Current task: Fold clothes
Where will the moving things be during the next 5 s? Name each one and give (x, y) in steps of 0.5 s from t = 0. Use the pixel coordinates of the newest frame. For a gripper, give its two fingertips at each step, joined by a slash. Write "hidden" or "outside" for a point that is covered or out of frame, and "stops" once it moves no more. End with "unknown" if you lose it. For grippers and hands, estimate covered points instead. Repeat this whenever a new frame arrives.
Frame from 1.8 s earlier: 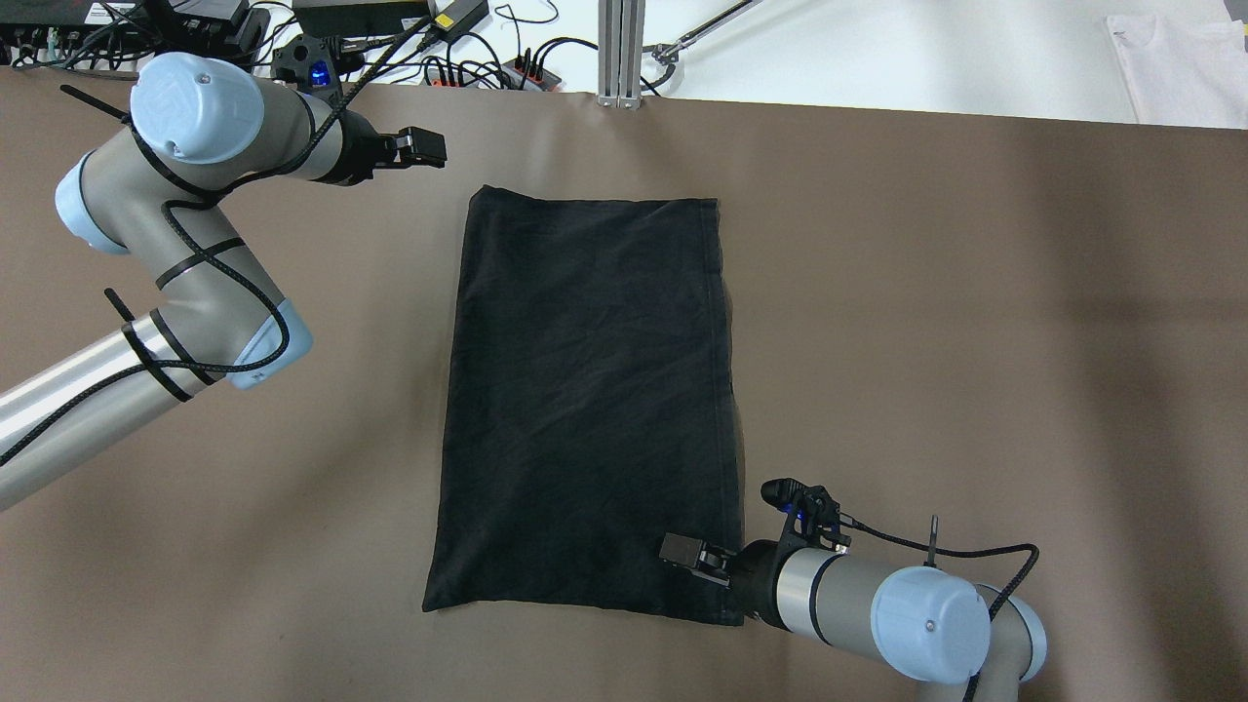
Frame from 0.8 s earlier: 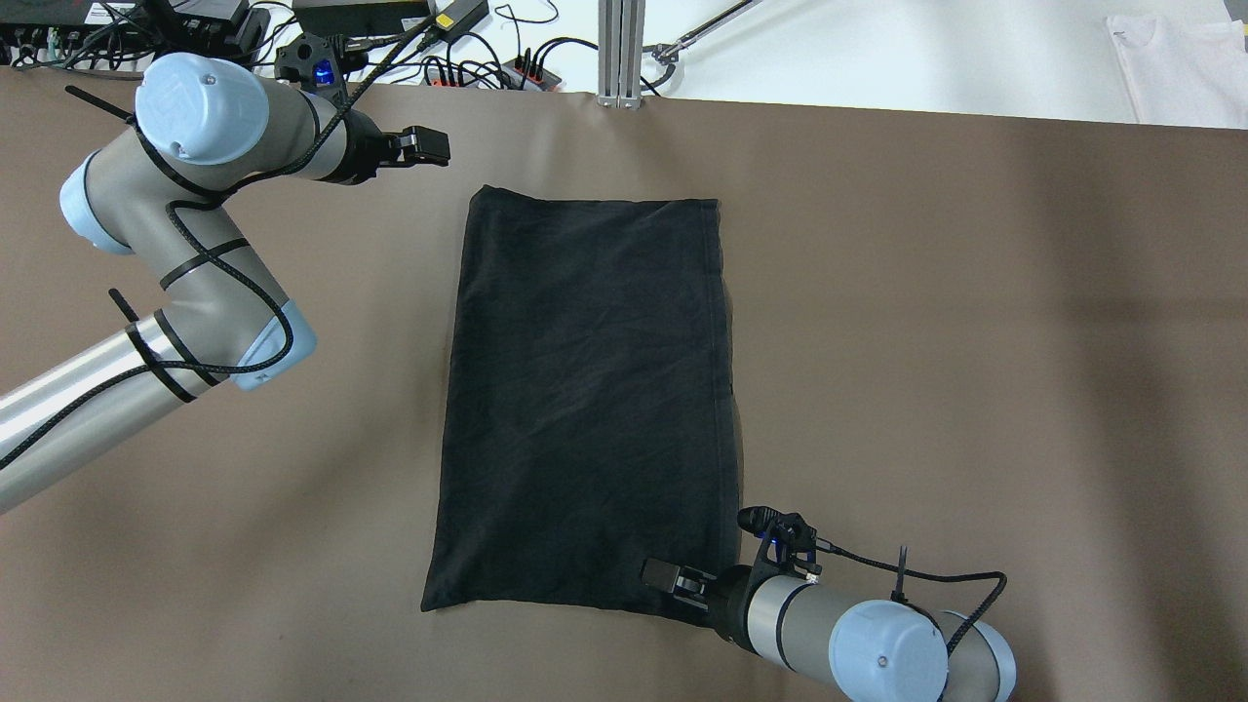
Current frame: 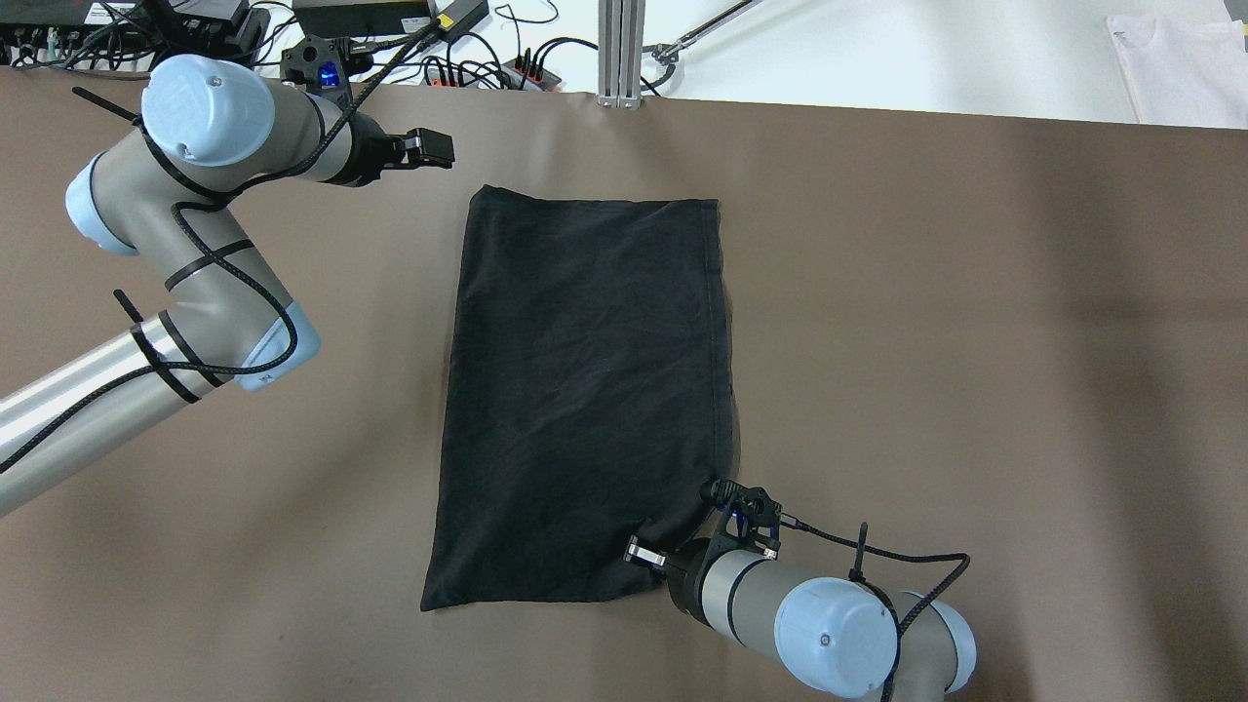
robot's left gripper: (382, 170)/(448, 160) (389, 172)/(454, 158) (432, 278)/(490, 241) (437, 414)/(487, 373) (435, 508)/(489, 474) (409, 564)/(466, 534) (413, 594)/(474, 567) (419, 595)/(478, 570) (443, 582)/(467, 572) (470, 573)/(472, 572) (472, 570)/(474, 569)
robot's right gripper: (634, 551)/(639, 553) (634, 539)/(636, 540) (629, 531)/(631, 531) (627, 528)/(629, 529) (624, 528)/(626, 528) (624, 525)/(626, 526) (623, 524)/(625, 525) (625, 525)/(626, 525) (626, 524)/(627, 525) (627, 522)/(629, 522) (636, 569)/(638, 570)

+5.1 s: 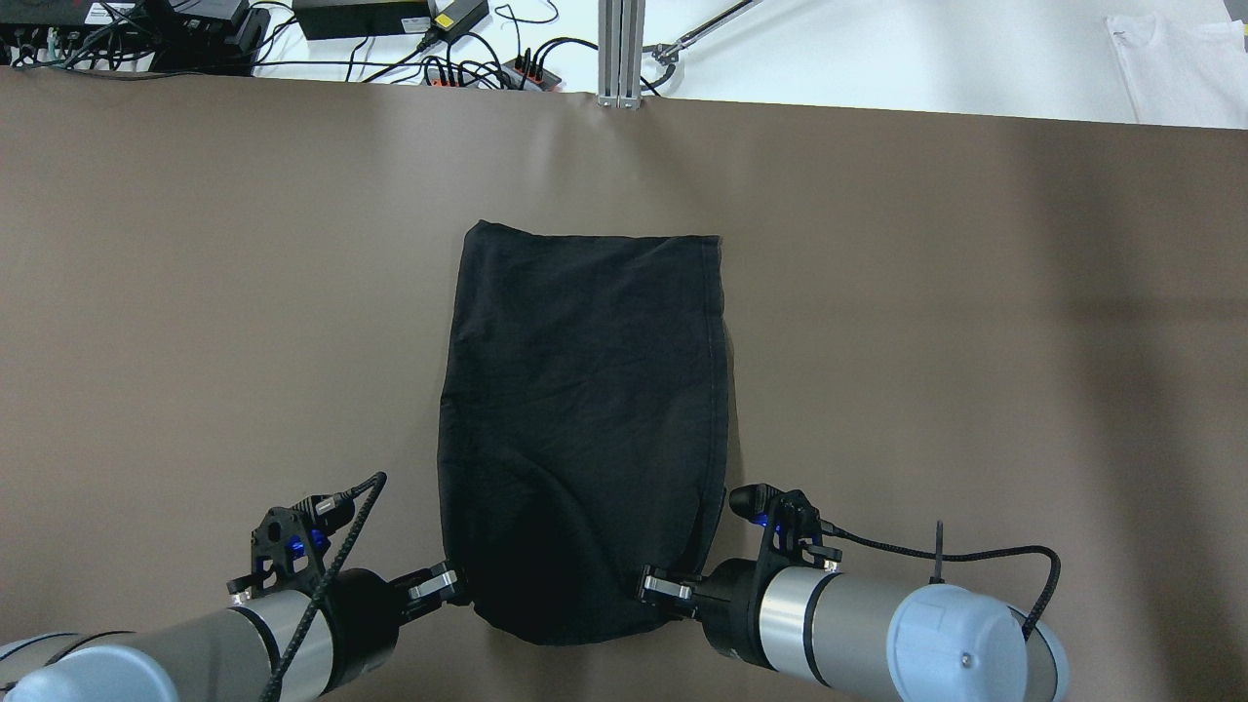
black garment: (585, 431) (578, 457) (577, 420) (575, 405) (574, 390) (575, 378) (574, 370) stops
robot's left gripper: (472, 571)/(474, 570) (462, 564)/(464, 563) (434, 462)/(436, 461) (443, 391)/(445, 390) (448, 350)/(450, 348) (455, 298)/(457, 297) (462, 271)/(464, 270) (466, 272)/(470, 270) (469, 247)/(503, 224) (380, 186)/(440, 142) (292, 140)/(355, 100)
robot's right gripper: (630, 586)/(632, 587) (625, 635)/(627, 636) (649, 548)/(651, 548) (657, 444)/(659, 445) (651, 377)/(653, 378) (650, 335)/(652, 336) (645, 312)/(646, 312) (643, 309)/(646, 310) (617, 291)/(657, 313) (588, 280)/(648, 311) (588, 323)/(654, 337)

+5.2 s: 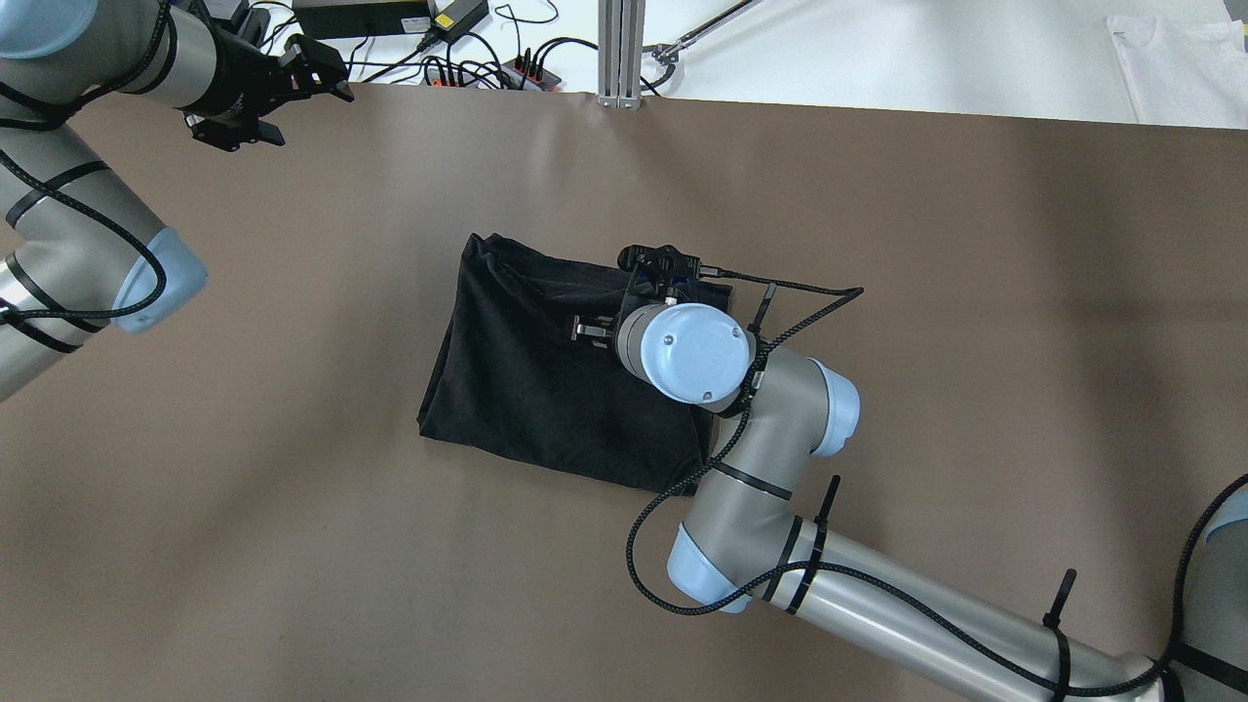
robot's left gripper: (285, 134)/(348, 94) (280, 131)/(344, 91) (283, 128)/(347, 88) (282, 128)/(346, 87) (264, 117)/(331, 86) stops
robot's right gripper: (583, 328)/(648, 339) (607, 316)/(669, 324) (691, 248)/(749, 260) (742, 186)/(802, 196) (795, 156)/(861, 156) (724, 230)/(786, 230) (663, 314)/(722, 317) (638, 355)/(695, 355) (638, 354)/(682, 354) (646, 354)/(680, 355) (663, 359)/(664, 359)

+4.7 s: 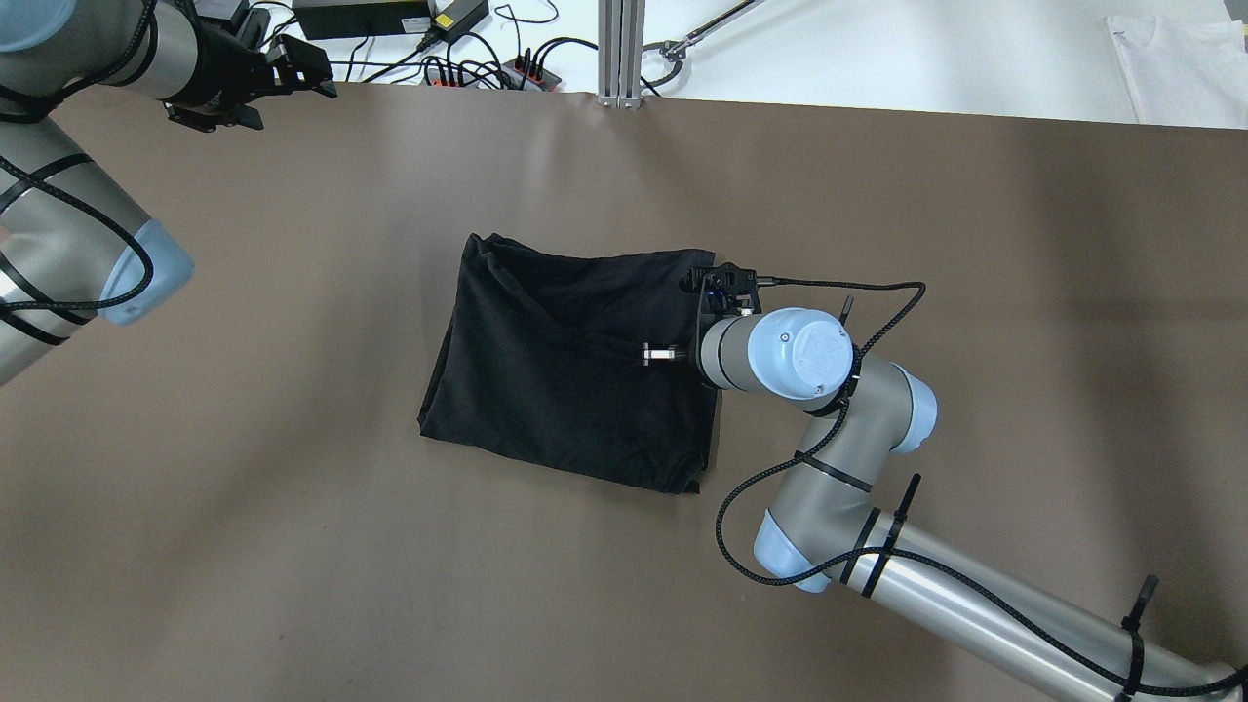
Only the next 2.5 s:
robot's left gripper: (264, 118)/(332, 90) (265, 117)/(332, 88) (265, 117)/(333, 88) (264, 117)/(332, 88) (262, 115)/(331, 87) (216, 98)/(287, 77)
robot's right gripper: (655, 355)/(672, 356) (661, 359)/(662, 359) (671, 335)/(672, 335) (692, 316)/(693, 316) (698, 292)/(715, 293) (773, 236)/(833, 228)

